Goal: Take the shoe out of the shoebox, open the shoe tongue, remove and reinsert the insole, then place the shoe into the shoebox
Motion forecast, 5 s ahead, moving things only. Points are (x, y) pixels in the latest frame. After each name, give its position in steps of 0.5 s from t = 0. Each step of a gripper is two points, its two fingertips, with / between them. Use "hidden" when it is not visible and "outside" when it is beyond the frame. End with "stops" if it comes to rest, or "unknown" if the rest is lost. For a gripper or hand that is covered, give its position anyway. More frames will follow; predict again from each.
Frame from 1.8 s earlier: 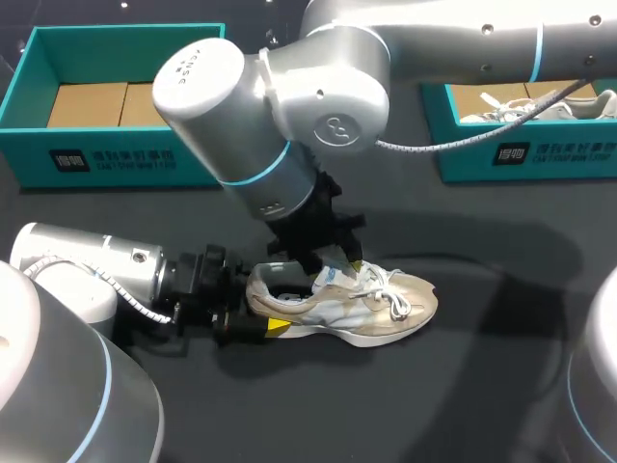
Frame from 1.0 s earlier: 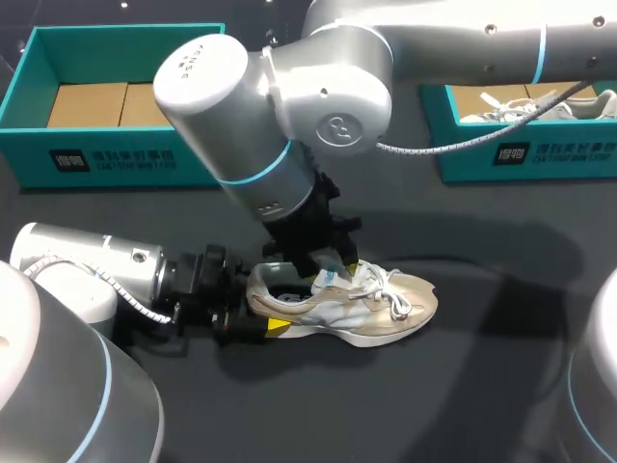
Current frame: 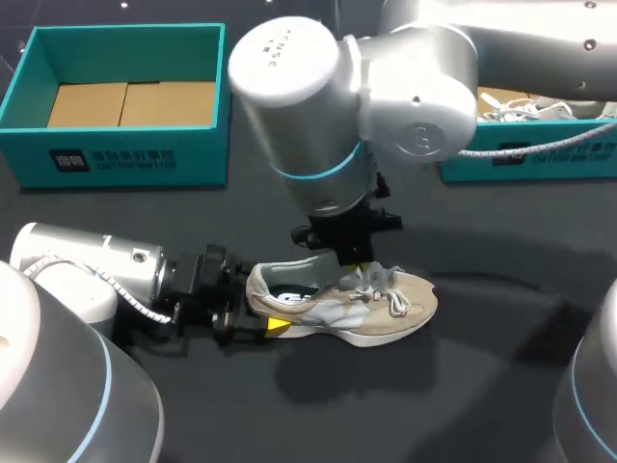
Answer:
robot's right gripper: (357, 270)/(359, 270) (377, 269)/(379, 269) (409, 281)/(410, 281) (419, 285)/(421, 285) (422, 282)/(447, 284) (414, 261)/(452, 260) (400, 226)/(430, 216) (370, 201)/(371, 201) (337, 203)/(337, 203) (312, 228)/(312, 227) (296, 241)/(296, 241)

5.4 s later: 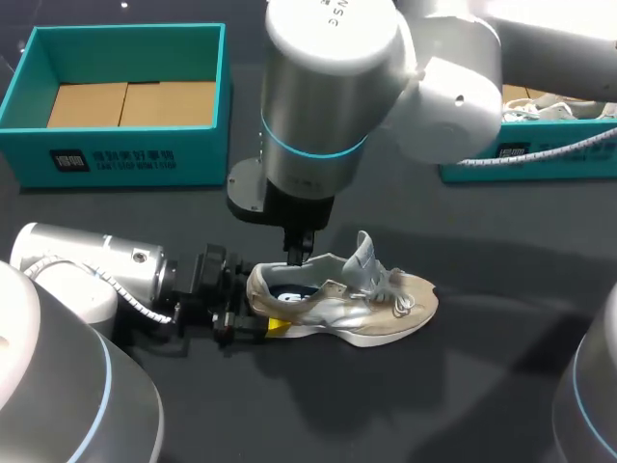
robot's right gripper: (292, 253)/(292, 253) (290, 272)/(290, 272) (291, 277)/(291, 277) (295, 291)/(295, 291) (303, 293)/(303, 293) (316, 296)/(316, 296) (331, 305)/(333, 290) (333, 307)/(335, 290) (333, 312)/(334, 305) (331, 312)/(332, 310) (336, 307)/(336, 305)

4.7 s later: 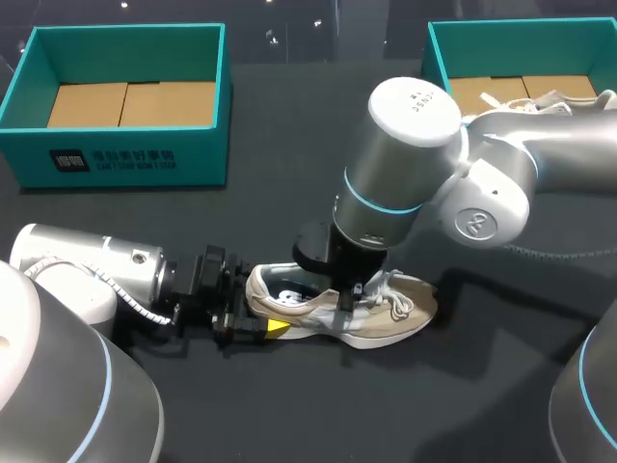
black insole with blue edge: (341, 305) (344, 302) (343, 299) (338, 296) (332, 293) (325, 292) stops
robot's right gripper: (332, 311)/(332, 309) (339, 305)/(339, 303) (344, 296)/(343, 294) (333, 288)/(333, 286) (313, 286)/(312, 285) (311, 294)/(307, 274) (310, 289)/(307, 269) (304, 290)/(301, 274) (303, 290)/(298, 274) (298, 291)/(294, 279) (292, 294)/(289, 285)

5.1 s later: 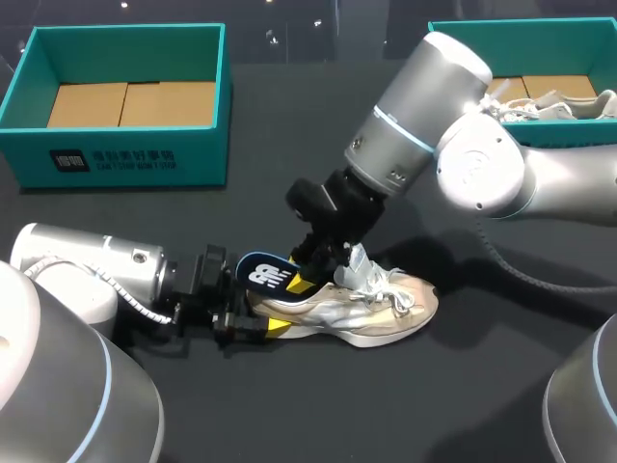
black insole with blue edge: (321, 291) (316, 290) (293, 282) (273, 262) (277, 249) (295, 233) (323, 222) (347, 230) (362, 239) (391, 257) (404, 271)
robot's right gripper: (291, 294)/(288, 286) (281, 292)/(281, 290) (259, 287)/(258, 284) (240, 270)/(239, 267) (243, 236)/(242, 233) (249, 219)/(248, 216) (303, 214)/(302, 211) (328, 218)/(327, 215) (349, 217)/(348, 215) (385, 229)/(384, 227) (394, 249)/(393, 246)

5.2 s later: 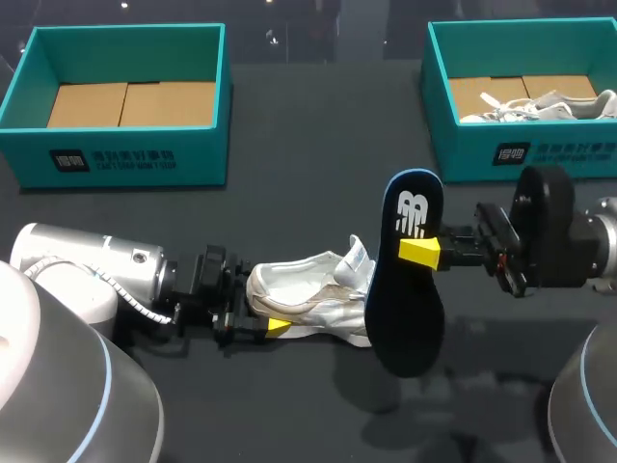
robot's left gripper: (291, 285)/(289, 325) (291, 285)/(289, 325) (282, 279)/(278, 325) (266, 276)/(259, 323) (264, 268)/(256, 313) (264, 252)/(256, 298) (267, 255)/(261, 302) (270, 253)/(265, 301) (278, 248)/(274, 295) (295, 239)/(292, 281) (313, 249)/(312, 281)

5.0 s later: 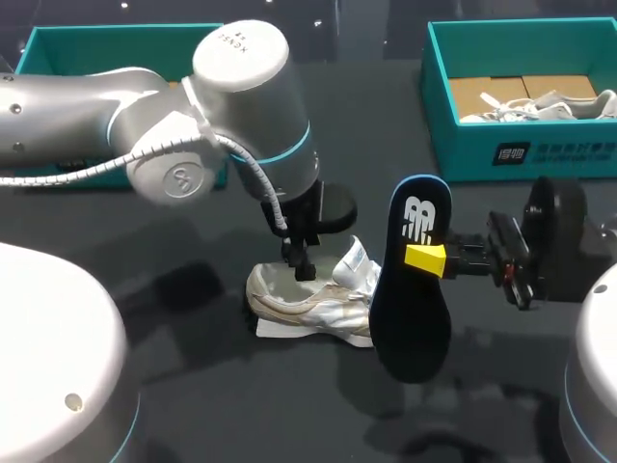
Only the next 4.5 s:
beige and white sneaker: (341, 304) (341, 304) (337, 300) (333, 297) (323, 295) (316, 292) (311, 293) (307, 295) (299, 300) (304, 303)
robot's left gripper: (313, 249)/(312, 281) (321, 265)/(320, 286) (324, 277)/(324, 281) (319, 276)/(319, 278) (313, 270)/(312, 271) (311, 262)/(310, 264) (313, 267)/(311, 267) (317, 271)/(315, 271) (311, 279)/(309, 279) (317, 284)/(315, 284)

